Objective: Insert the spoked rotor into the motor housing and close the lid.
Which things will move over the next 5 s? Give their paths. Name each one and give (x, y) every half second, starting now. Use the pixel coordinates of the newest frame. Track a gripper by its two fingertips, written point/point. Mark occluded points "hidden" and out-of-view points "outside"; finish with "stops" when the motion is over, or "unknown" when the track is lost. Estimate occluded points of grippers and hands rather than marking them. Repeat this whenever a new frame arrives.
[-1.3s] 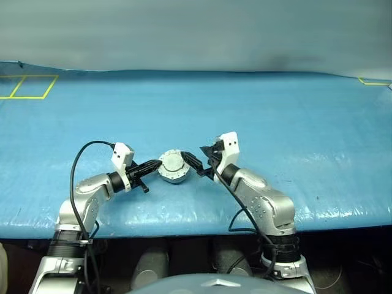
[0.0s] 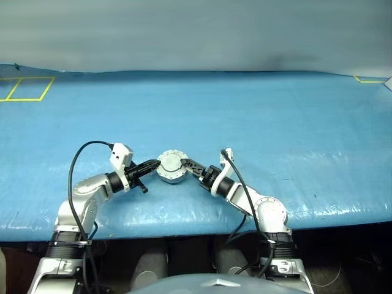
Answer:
round silver motor housing with lid: (173, 167) (172, 166) (172, 165) (171, 165) (171, 165) (170, 165) (172, 164) (179, 143) (170, 128) (160, 132) (159, 138)
left gripper: (161, 163)/(160, 161) (161, 163)/(160, 161) (160, 162)/(159, 160) (160, 162)/(159, 160) (160, 161)/(159, 159) (159, 160)/(158, 159) (156, 151)/(154, 150) (157, 144)/(155, 147) (161, 134)/(159, 144) (161, 121)/(159, 137) (160, 125)/(158, 139)
right gripper: (181, 160)/(185, 168) (179, 162)/(184, 171) (179, 161)/(183, 170) (179, 160)/(183, 170) (179, 159)/(183, 169) (180, 160)/(184, 169) (183, 160)/(186, 168) (191, 140)/(194, 149) (185, 126)/(188, 135) (175, 129)/(179, 139) (176, 128)/(180, 138)

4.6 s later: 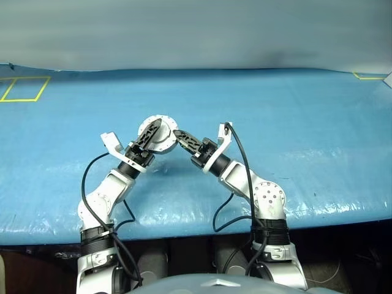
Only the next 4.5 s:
round silver motor housing with lid: (159, 134) (159, 139) (147, 141) (121, 140) (99, 144) (104, 145) (111, 146) (106, 148) hidden (103, 151)
left gripper: (161, 119)/(159, 135) (160, 126)/(158, 140) (147, 130)/(147, 143) (121, 128)/(122, 141) (100, 132)/(98, 142) (104, 133)/(103, 145) (110, 129)/(107, 145) (86, 124)/(75, 140) (156, 135)/(136, 126) (179, 171)/(165, 152)
right gripper: (173, 130)/(178, 140) (177, 127)/(181, 138) (181, 125)/(185, 135) (178, 129)/(182, 139) (176, 134)/(180, 143) (173, 136)/(177, 144) (174, 137)/(178, 145) (173, 139)/(180, 146) (192, 138)/(206, 132) (202, 157)/(219, 142)

